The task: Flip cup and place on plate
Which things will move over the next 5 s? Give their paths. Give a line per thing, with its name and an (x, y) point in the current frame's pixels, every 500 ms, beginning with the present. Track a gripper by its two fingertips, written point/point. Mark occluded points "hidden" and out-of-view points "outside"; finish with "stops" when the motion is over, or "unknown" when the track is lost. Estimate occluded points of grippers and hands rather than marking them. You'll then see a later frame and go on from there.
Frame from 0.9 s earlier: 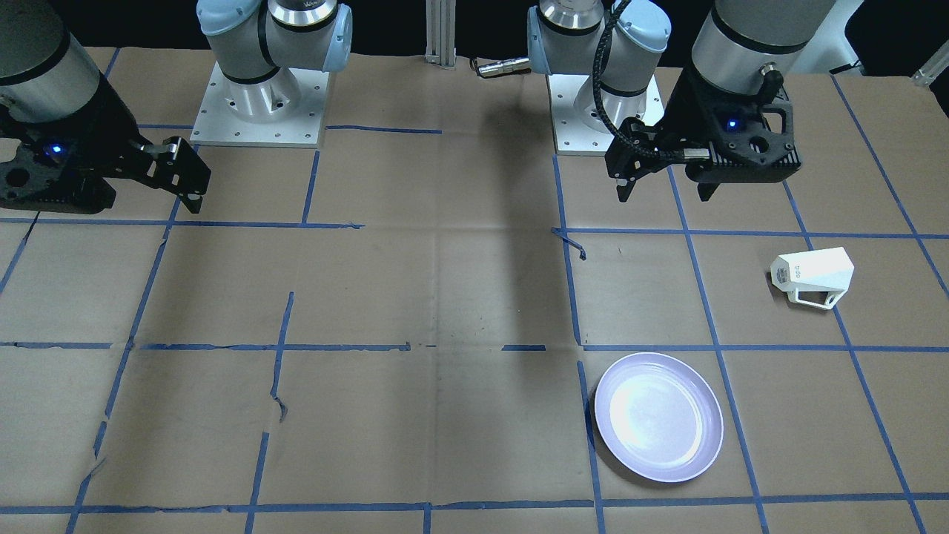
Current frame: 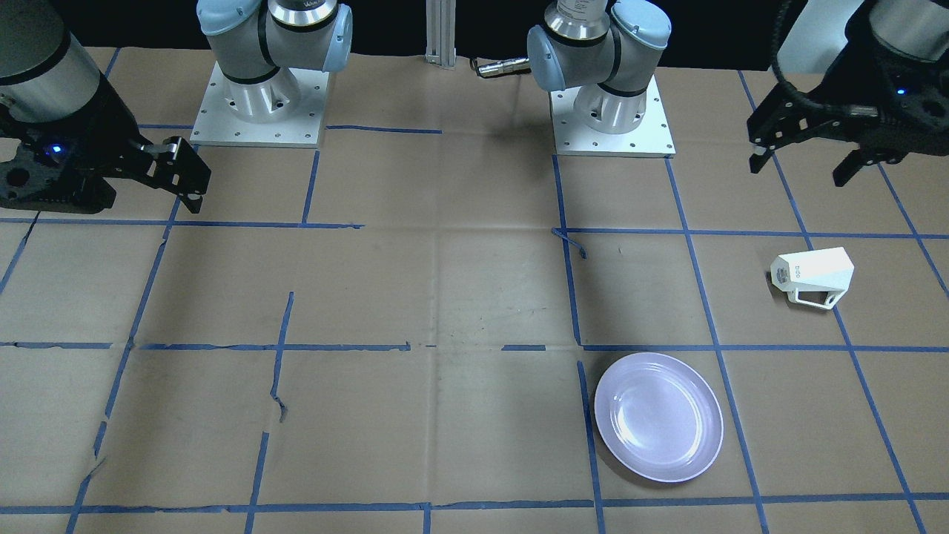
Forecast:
white angular cup: (813, 274) (813, 274) (813, 274) (813, 274) (813, 274) (813, 274) (818, 275) (822, 276) (829, 276) (832, 285) (788, 328)
robot's left gripper: (831, 182)/(754, 171) (927, 175)/(862, 168) outside/(912, 206) (938, 255)/(908, 242) (906, 276)/(889, 261) (861, 275)/(858, 262) (837, 270)/(840, 255) (825, 267)/(826, 259) (844, 264)/(844, 263) (845, 267)/(844, 266) (782, 313)/(780, 312)

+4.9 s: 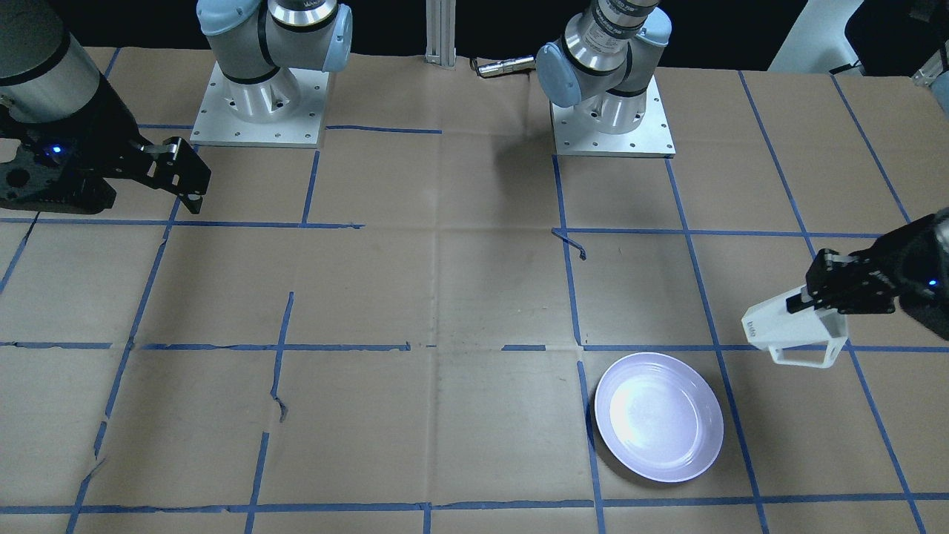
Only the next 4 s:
white angular cup: (795, 325) (740, 349) (686, 374) (659, 385) stops
robot's left gripper: (792, 307)/(791, 305) (704, 355)/(701, 354) (653, 371)/(650, 370) (651, 379)/(633, 373) (679, 365)/(625, 351) (693, 303)/(627, 294) (694, 238)/(623, 234) (694, 218)/(622, 215) (696, 208)/(623, 205)

